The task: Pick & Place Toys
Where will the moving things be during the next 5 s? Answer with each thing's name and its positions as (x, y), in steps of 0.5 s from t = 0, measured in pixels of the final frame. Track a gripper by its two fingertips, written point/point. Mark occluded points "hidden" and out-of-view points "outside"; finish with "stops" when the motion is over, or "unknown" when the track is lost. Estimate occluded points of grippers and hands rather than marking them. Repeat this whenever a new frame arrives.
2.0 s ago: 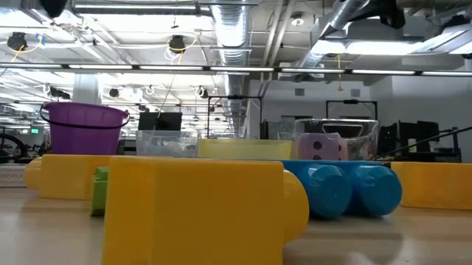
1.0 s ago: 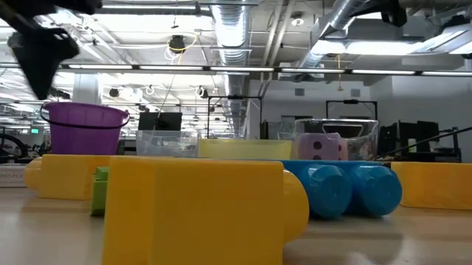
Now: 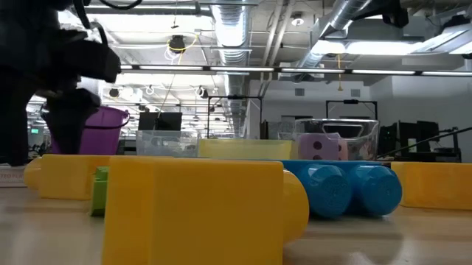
white card box: (31, 176) (31, 176) (38, 162) (55, 144) (103, 130) (151, 116) (188, 109) (186, 126) (184, 143) stops
robot's left gripper: (70, 163)/(18, 165) (50, 178)/outside (46, 178)/(2, 183) (57, 141)/(17, 129) (155, 94)/(139, 86) (189, 83)/(183, 86) (191, 113)/(186, 120) (192, 130)/(186, 135) (189, 140)/(181, 145) stops

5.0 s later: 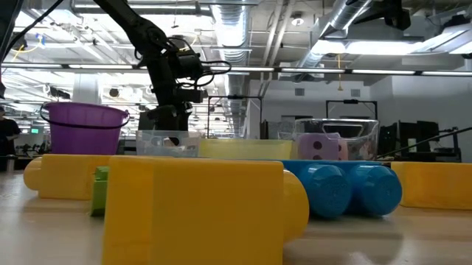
white card box: (182, 144) (181, 147) (180, 148) (179, 150) (178, 155) hidden hidden hidden hidden hidden hidden
robot's left gripper: (187, 140)/(179, 146) (186, 144)/(179, 148) (185, 145)/(177, 149) (182, 150)/(174, 153) (182, 153)/(175, 157) (186, 149)/(180, 156) (189, 117)/(185, 125) (197, 61)/(198, 60) (219, 21)/(225, 6) outside outside
robot's right gripper: (345, 6)/(351, 23) (345, 6)/(351, 23) (345, 6)/(351, 23) (346, 6)/(351, 23) (346, 6)/(351, 23) (346, 5)/(351, 22) (346, 5)/(351, 22) (346, 4)/(350, 21) (346, 4)/(350, 21) outside/(351, 16) outside/(355, 9)

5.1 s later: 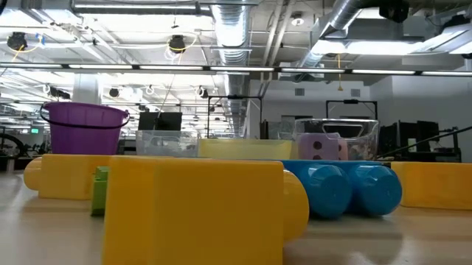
large blue toy block: (322, 188) (322, 188) (322, 188) (322, 188) (322, 188) (324, 189) (329, 189) (333, 190) stops
robot's left gripper: outside outside (221, 36)/outside (227, 111)/(259, 97) (214, 151)/(252, 149) (200, 166)/(228, 163) (208, 167)/(235, 160) (191, 182)/(213, 181) (199, 177)/(221, 180) (200, 187)/(223, 194) (200, 187)/(220, 191)
robot's right gripper: outside/(356, 7) outside outside outside outside stops

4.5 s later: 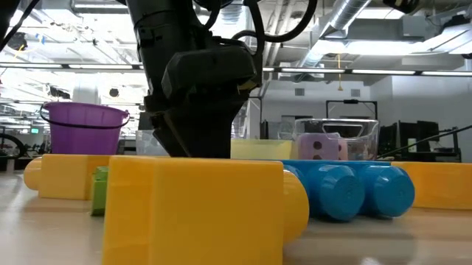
white and red card box: hidden hidden (218, 146) (207, 83) (200, 67) (191, 80) (189, 97) (177, 117) (172, 131) (176, 140) (176, 149)
robot's left gripper: (200, 187)/(223, 194) (200, 187)/(220, 191) (205, 150)/(223, 142) (203, 84)/(207, 77) (199, 69)/(199, 68) (194, 85)/(191, 85) (195, 103)/(190, 102) (181, 120)/(177, 117) (184, 130)/(179, 129) (183, 140)/(179, 140) (184, 147)/(180, 148)

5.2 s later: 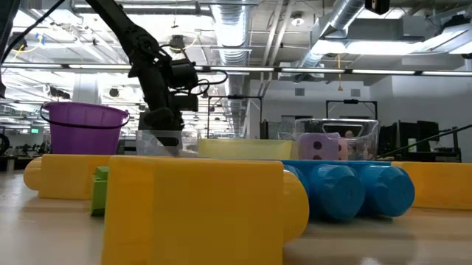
robot's left gripper: (182, 155)/(177, 156) (181, 161)/(176, 161) (180, 160)/(175, 162) (180, 156)/(174, 160) (176, 156)/(170, 161) (182, 134)/(178, 138) (198, 78)/(199, 77) (207, 15)/outside (206, 9)/outside (206, 7)/outside outside
robot's right gripper: outside outside outside outside outside outside outside outside/(349, 6) (398, 40)/(406, 54) (424, 67)/(443, 81) (437, 112)/(459, 116)

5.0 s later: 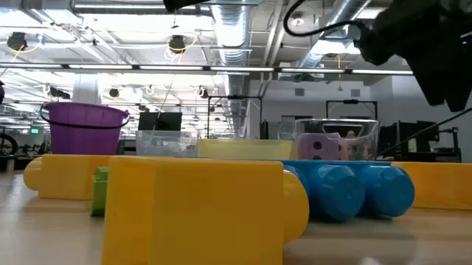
robot's right gripper: (436, 108)/(458, 114) (439, 136)/(463, 134) (442, 137)/(469, 129) (410, 136)/(445, 136) (426, 161)/(459, 154) (428, 184)/(460, 178) (429, 196)/(456, 190) (422, 194)/(448, 192) (429, 195)/(455, 191) (434, 193)/(456, 191) (354, 95)/(366, 114)

